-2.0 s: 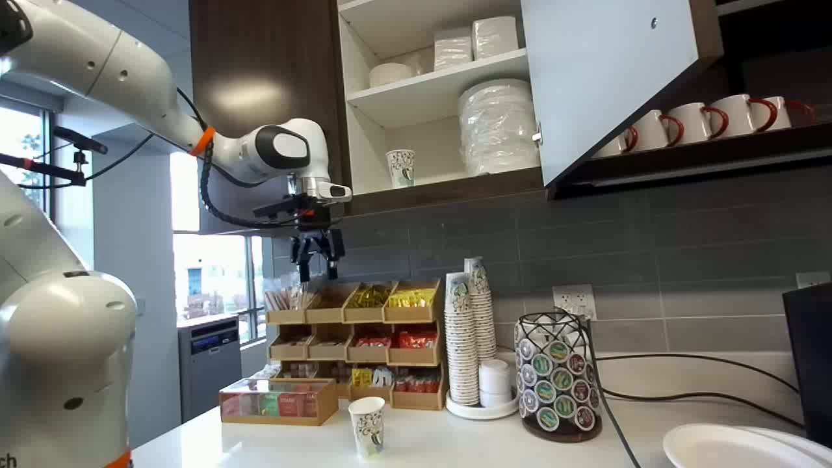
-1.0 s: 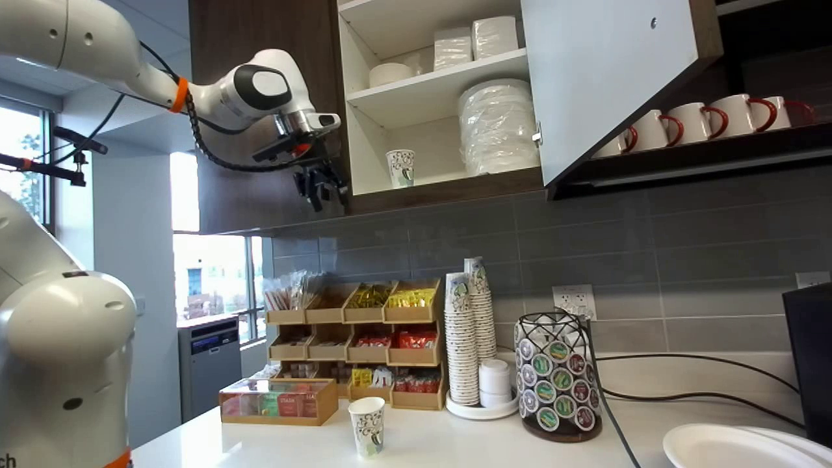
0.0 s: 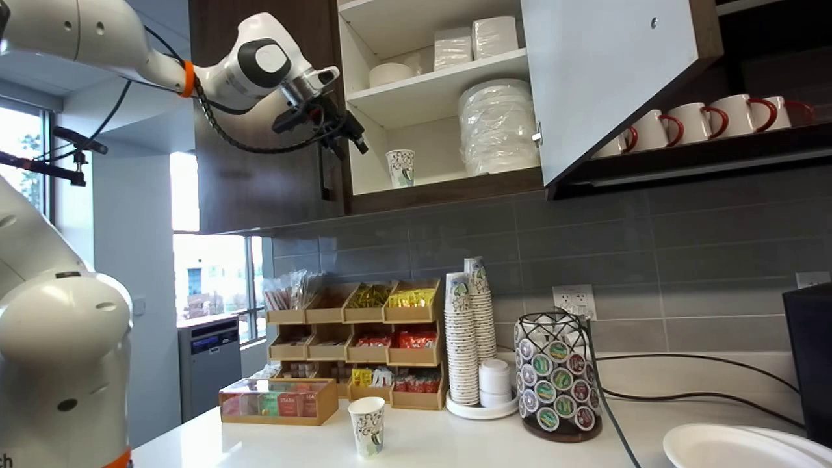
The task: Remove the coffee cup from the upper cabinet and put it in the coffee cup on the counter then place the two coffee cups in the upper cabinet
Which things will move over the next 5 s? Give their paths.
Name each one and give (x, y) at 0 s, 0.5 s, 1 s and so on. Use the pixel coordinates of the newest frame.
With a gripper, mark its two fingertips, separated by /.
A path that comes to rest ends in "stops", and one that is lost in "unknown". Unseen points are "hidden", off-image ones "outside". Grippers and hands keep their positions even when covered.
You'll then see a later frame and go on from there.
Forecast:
patterned paper coffee cup: (400, 168) (400, 168) (400, 168) (400, 168) (398, 168) (399, 168) (400, 155) (379, 131) (350, 133) (337, 143) (335, 153)
gripper: (366, 153)/(346, 160) (385, 136)/(369, 141) (398, 141)/(384, 143) (408, 145)/(395, 147) (410, 153)/(401, 155) (409, 154)/(408, 155) (409, 141)/(408, 141) (390, 114)/(390, 114) (357, 118)/(356, 118) (351, 125)/(350, 125) (351, 125)/(350, 126)

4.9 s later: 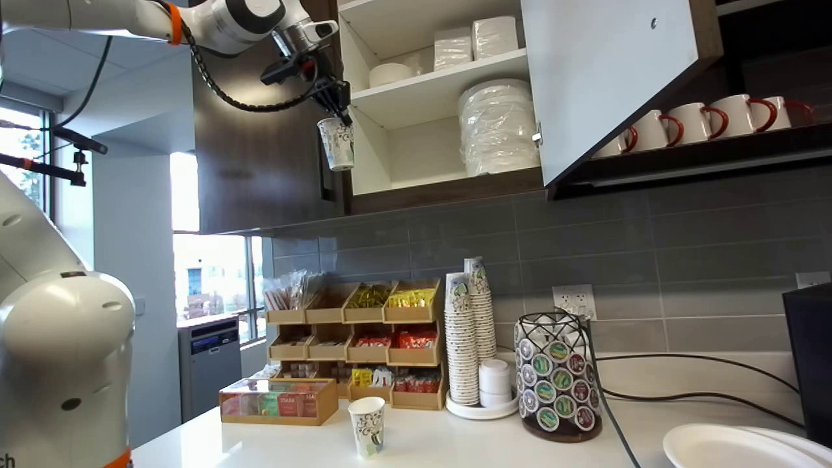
patterned paper coffee cup: (337, 143) (331, 181) (319, 240) (322, 286) (334, 317) (337, 327) (345, 345) (349, 359) (352, 364) (352, 369) (358, 364)
gripper: (351, 125)/(350, 125) (347, 163)/(346, 163) (335, 227)/(334, 227) (339, 270)/(338, 270) (350, 300)/(348, 300) (352, 307)/(351, 306) (361, 327)/(360, 326) (364, 340)/(363, 340) (367, 346)/(366, 345) (365, 351)/(364, 351) (372, 347)/(371, 346)

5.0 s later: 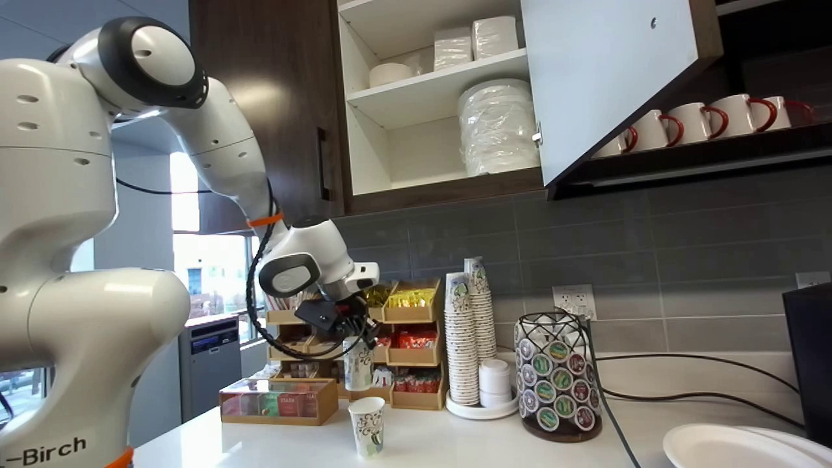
patterned paper coffee cup: (358, 364) (359, 371) (359, 374) (360, 374) (362, 373) (365, 411) (368, 421) stops
gripper: (372, 347)/(371, 346) (372, 353)/(371, 352) (372, 355)/(371, 355) (373, 356)/(372, 356) (375, 355)/(374, 355) (382, 357)/(374, 353) (387, 361)/(365, 351) (385, 365)/(362, 354) (389, 368)/(367, 356) (372, 382)/(351, 369) (367, 396)/(346, 381)

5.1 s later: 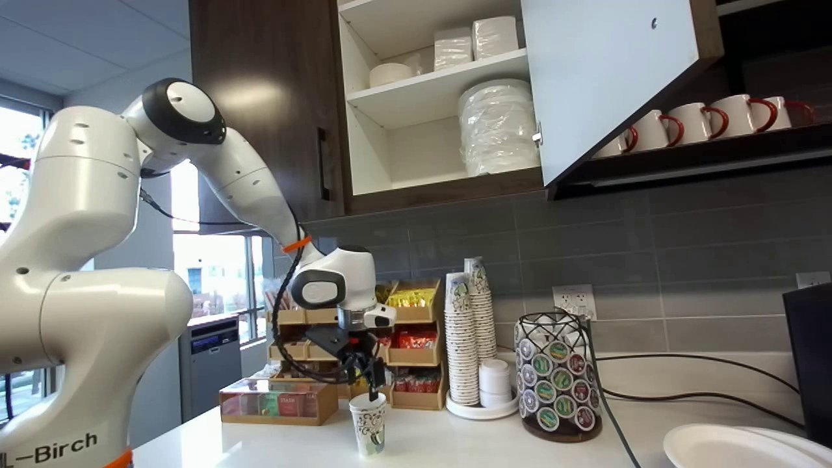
patterned paper coffee cup: (369, 421) (370, 421) (384, 417) (398, 401) (399, 370) (393, 346) (395, 337) (402, 303) (397, 260) (377, 220) (374, 195)
patterned paper coffee cup: (369, 426) (370, 426) (383, 421) (398, 406) (400, 375) (394, 351) (396, 342) (404, 307) (399, 264) (379, 224) (376, 199)
gripper: (372, 400)/(351, 385) (399, 420)/(378, 407) (409, 422)/(400, 417) (411, 394)/(410, 394) (413, 362)/(411, 361) (404, 331)/(402, 330) (405, 333)/(404, 332) (413, 293)/(412, 293) (407, 242)/(406, 242) (388, 207)/(386, 207) (386, 194)/(384, 195)

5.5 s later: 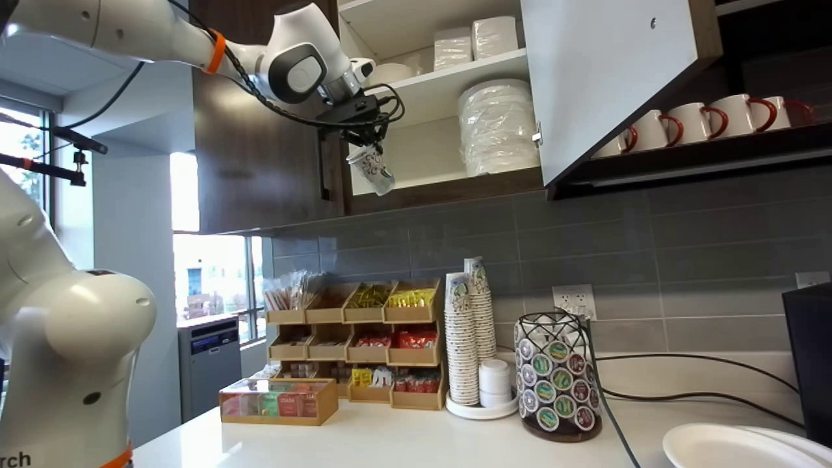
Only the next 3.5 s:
patterned paper coffee cup: (372, 169) (367, 150) (381, 159) (387, 160) (389, 164) (395, 165) stops
patterned paper coffee cup: (373, 173) (369, 154) (382, 161) (389, 164) (390, 166) (396, 167) stops
gripper: (381, 153)/(380, 153) (375, 136)/(374, 137) (390, 147)/(388, 147) (400, 150)/(399, 150) (402, 155)/(400, 155) (412, 155)/(397, 157) (418, 137)/(393, 142) (417, 121)/(390, 129)

